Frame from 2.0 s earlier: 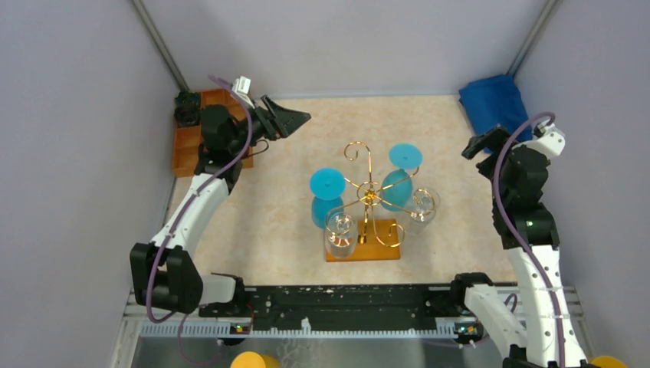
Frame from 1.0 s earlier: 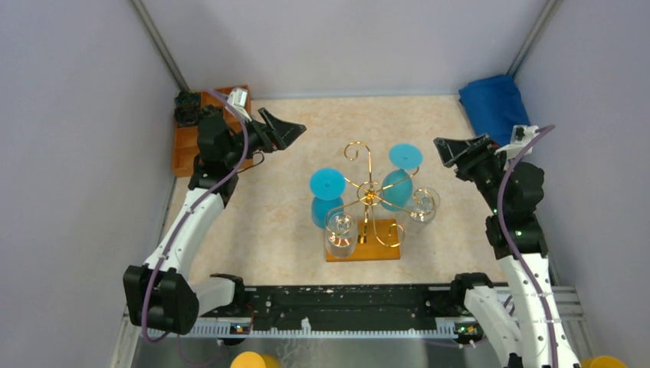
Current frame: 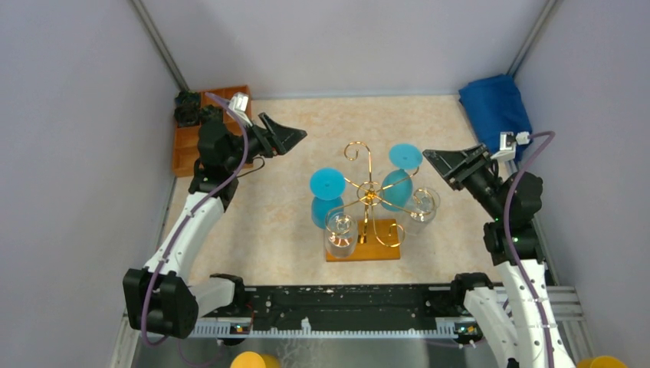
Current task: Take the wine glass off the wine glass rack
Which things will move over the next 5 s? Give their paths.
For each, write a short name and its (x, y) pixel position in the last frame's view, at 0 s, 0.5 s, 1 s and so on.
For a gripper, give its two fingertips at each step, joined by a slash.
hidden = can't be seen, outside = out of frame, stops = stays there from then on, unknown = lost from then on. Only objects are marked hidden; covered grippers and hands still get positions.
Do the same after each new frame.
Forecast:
teal blue wine glass: (400, 178) (400, 178) (398, 178) (399, 175) (403, 172) (407, 171) (408, 173) (407, 178) (399, 180) (383, 170) (384, 137)
right gripper: (422, 152)/(434, 166) (419, 155)/(428, 165) (416, 155)/(423, 163) (418, 154)/(423, 161) (421, 154)/(425, 159) (424, 154)/(427, 158) (426, 154)/(429, 158) (423, 159)/(425, 162) (416, 161)/(418, 163) (398, 148)/(400, 151) (398, 118)/(399, 121)

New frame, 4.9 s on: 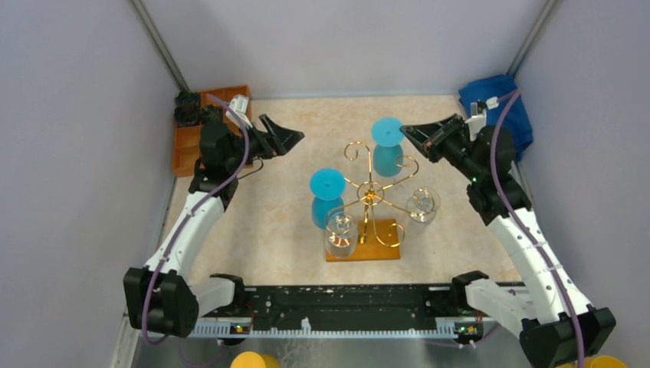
teal blue wine glass: (388, 147) (367, 97) (345, 76) (326, 82) (323, 80) (341, 67) (326, 77) (311, 85) (300, 90) (289, 70) (271, 56)
left gripper: (304, 135)/(300, 138) (302, 109)/(298, 113) (301, 98)/(302, 103) (296, 94)/(300, 103) (296, 94)/(300, 103) (305, 99)/(306, 102) (301, 99)/(301, 104) (297, 98)/(294, 103) (293, 98)/(288, 102) (289, 78)/(285, 83) (280, 56)/(277, 60)
right gripper: (400, 127)/(401, 130) (391, 80)/(392, 83) (376, 60)/(377, 63) (363, 63)/(364, 66) (363, 58)/(364, 61) (370, 52)/(371, 55) (356, 58)/(357, 61) (348, 64)/(349, 67) (352, 66)/(344, 74) (379, 57)/(358, 69) (424, 68)/(410, 79)

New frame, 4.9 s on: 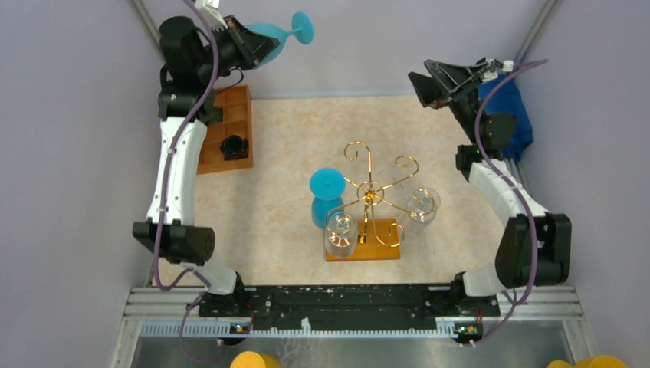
teal blue wine glass: (270, 40) (272, 99) (274, 147) stops
left gripper: (279, 41)/(275, 46) (282, 97)/(281, 100) (283, 142)/(287, 144) (274, 145)/(290, 152) (268, 131)/(286, 134) (278, 123)/(288, 125) (308, 137)/(303, 141) (315, 162)/(310, 165) (320, 174)/(316, 177) stops
right gripper: (425, 62)/(408, 74) (423, 84)/(413, 92) (422, 103)/(417, 107) (420, 107)/(416, 111) (418, 111)/(414, 115) (417, 114)/(413, 118) (420, 119)/(416, 123) stops

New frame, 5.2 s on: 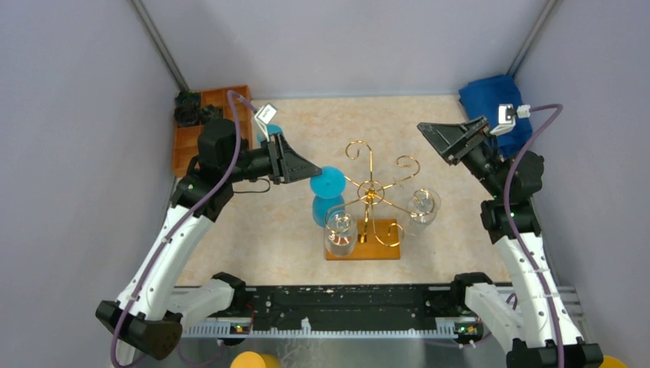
blue wine glass: (328, 196) (328, 196) (329, 196) (330, 195) (329, 191) (330, 188) (334, 187) (337, 184) (339, 177) (340, 170) (340, 169)
clear wine glass: (341, 234) (341, 234) (341, 234) (341, 234) (341, 234) (340, 233) (338, 232) (336, 228) (338, 220) (340, 212) (339, 211)
clear wine glass: (420, 209) (420, 209) (420, 209) (420, 209) (420, 209) (421, 213) (421, 221) (420, 226) (421, 219) (421, 212) (421, 212)
left gripper: (322, 171)/(318, 174) (319, 179)/(316, 182) (319, 184)/(316, 186) (319, 188)/(316, 190) (319, 187)/(316, 189) (320, 186)/(318, 188) (323, 187)/(321, 189) (325, 183)/(323, 185) (326, 171)/(324, 174) (328, 161)/(326, 163) (328, 160)/(326, 162)
right gripper: (420, 123)/(417, 127) (419, 120)/(418, 127) (418, 121)/(419, 130) (417, 122)/(419, 132) (417, 122)/(419, 133) (417, 123)/(418, 135) (415, 126)/(415, 138) (413, 127)/(414, 140) (411, 126)/(411, 138) stops

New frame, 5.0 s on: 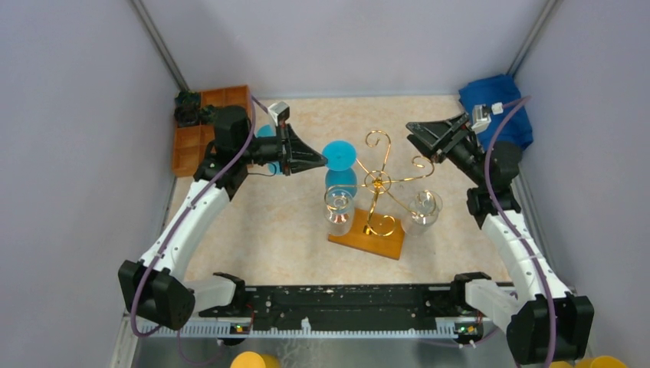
blue wine glass: (340, 170) (336, 161) (345, 163) (344, 170) (334, 175) (322, 152) (329, 107) (343, 77) (368, 66) (379, 66) (380, 70)
left gripper: (328, 161)/(326, 163) (322, 152)/(320, 154) (332, 151)/(330, 153) (331, 160)/(329, 162) (322, 167)/(320, 169) (311, 145)/(309, 147) (315, 103)/(313, 105) (321, 77)/(320, 79) (339, 69)/(338, 71) (349, 68)/(348, 70) (348, 69)/(347, 72)
right gripper: (406, 125)/(407, 137) (405, 124)/(406, 137) (405, 124)/(406, 136) (405, 125)/(406, 137) (405, 126)/(405, 138) (407, 116)/(408, 128) (411, 93)/(414, 105) (425, 70)/(418, 80) (423, 66)/(413, 74) (412, 67)/(407, 76) (401, 67)/(405, 79)

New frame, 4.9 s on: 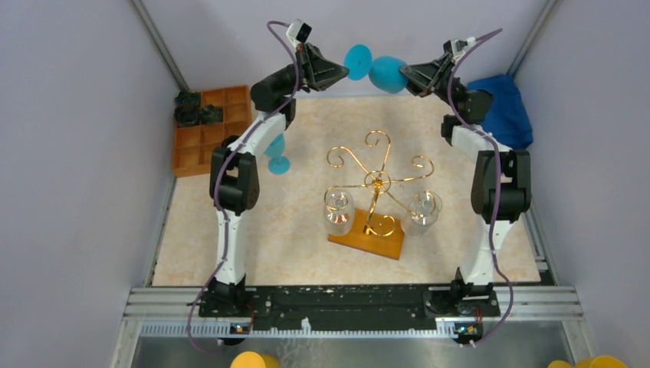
blue wine glass: (379, 70) (385, 68) (388, 67) (420, 42) (455, 63) (449, 139) (450, 143) stops
left gripper: (349, 69)/(348, 71) (342, 70)/(341, 73) (342, 74)/(346, 82) (332, 63)/(331, 68) (312, 70)/(308, 74) (301, 104)/(295, 111) (298, 107)/(292, 115) (298, 108)/(292, 116) (302, 108)/(295, 116) (308, 104)/(300, 112) (315, 103)/(307, 110)
right gripper: (400, 68)/(404, 81) (405, 62)/(409, 68) (406, 61)/(409, 66) (431, 34)/(434, 40) (456, 52)/(460, 56) (444, 124)/(448, 125) (437, 132)/(451, 133) (434, 125)/(452, 127) (445, 109)/(461, 126) (423, 126)/(437, 146) (387, 149)/(404, 164)

